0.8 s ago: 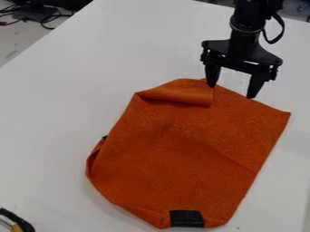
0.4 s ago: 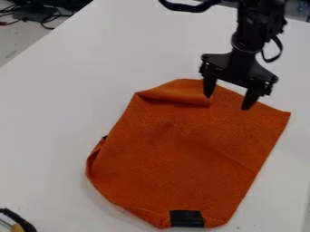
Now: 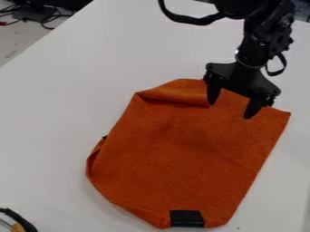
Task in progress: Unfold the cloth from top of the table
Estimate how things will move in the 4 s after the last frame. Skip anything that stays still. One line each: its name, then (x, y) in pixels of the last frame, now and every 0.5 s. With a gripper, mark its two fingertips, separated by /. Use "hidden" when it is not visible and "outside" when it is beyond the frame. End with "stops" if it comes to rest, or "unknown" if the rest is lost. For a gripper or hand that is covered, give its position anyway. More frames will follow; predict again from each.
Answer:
orange cloth: (186, 150) (186, 150) (186, 150) (186, 150) (186, 147) (185, 146) (186, 145) stops
black robot gripper: (211, 105)/(247, 118) (192, 92)/(225, 104) (193, 95)/(216, 102) (199, 98)/(210, 100) (192, 69)/(199, 68) (179, 62)/(186, 60) (172, 67)/(178, 65) (171, 66)/(179, 64) (169, 66)/(180, 64)

